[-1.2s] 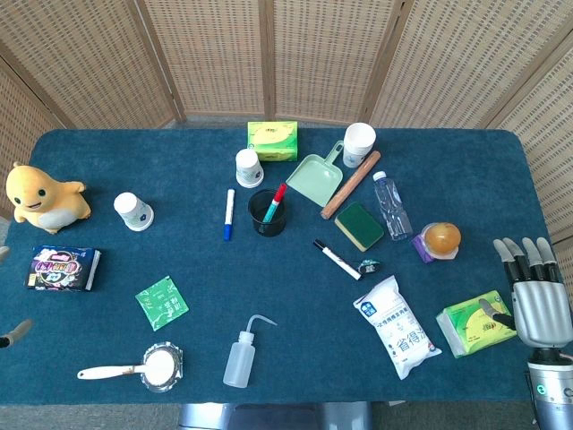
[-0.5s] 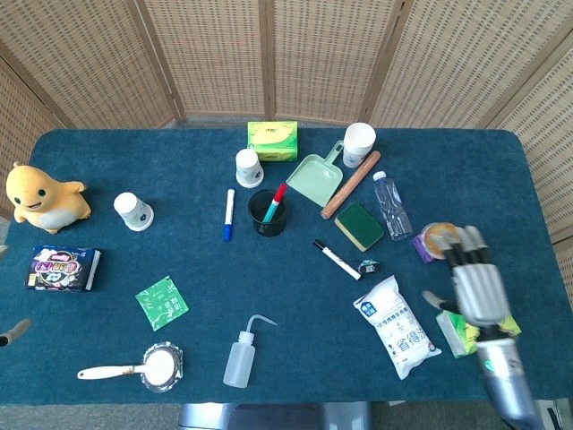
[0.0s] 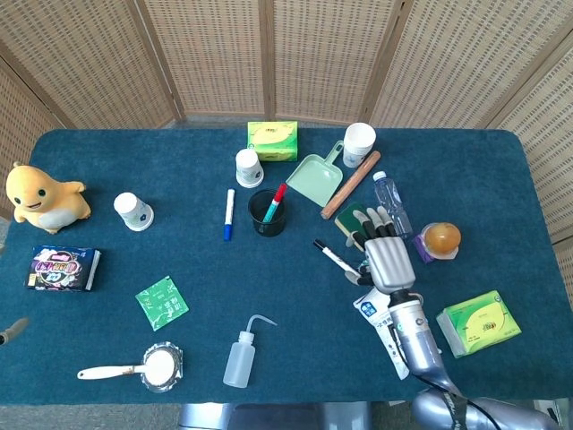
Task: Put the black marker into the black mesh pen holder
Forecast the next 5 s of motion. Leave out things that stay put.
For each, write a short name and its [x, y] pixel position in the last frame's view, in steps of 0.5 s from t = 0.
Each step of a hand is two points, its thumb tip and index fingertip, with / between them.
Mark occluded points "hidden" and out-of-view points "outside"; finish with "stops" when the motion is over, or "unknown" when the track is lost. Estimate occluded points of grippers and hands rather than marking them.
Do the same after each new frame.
black-capped white marker: [338, 260] [338, 260] [338, 260] [338, 259] [340, 258] [341, 257] [341, 257] [326, 243] [311, 218] [294, 206] [277, 208]
left robot hand: [27, 320]/[3, 249] [25, 321]/[0, 250] [23, 321]/[0, 251] [23, 321]/[0, 251] [22, 322]/[0, 252] [22, 322]/[0, 252] [22, 322]/[0, 252] [21, 322]/[0, 252] [18, 321]/[0, 252] [11, 320]/[0, 252] [6, 320]/[0, 252]
right robot hand: [346, 273]/[348, 245] [333, 268]/[336, 245] [328, 267]/[331, 248] [332, 267]/[336, 248] [339, 266]/[343, 248] [341, 265]/[345, 251] [343, 263]/[346, 254] [329, 250]/[330, 239] [313, 225]/[312, 212] [294, 213]/[287, 200] [285, 213]/[272, 201]

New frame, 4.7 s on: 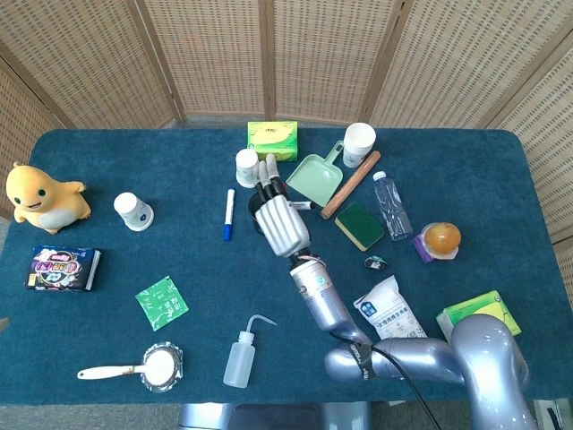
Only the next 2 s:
black-capped white marker: [284, 205] [272, 210] [264, 211] hidden [257, 204]
right robot hand: [285, 213]/[275, 199] [285, 213]/[270, 202] [279, 212]/[264, 200] [282, 208]/[261, 187] [315, 211]/[303, 184]

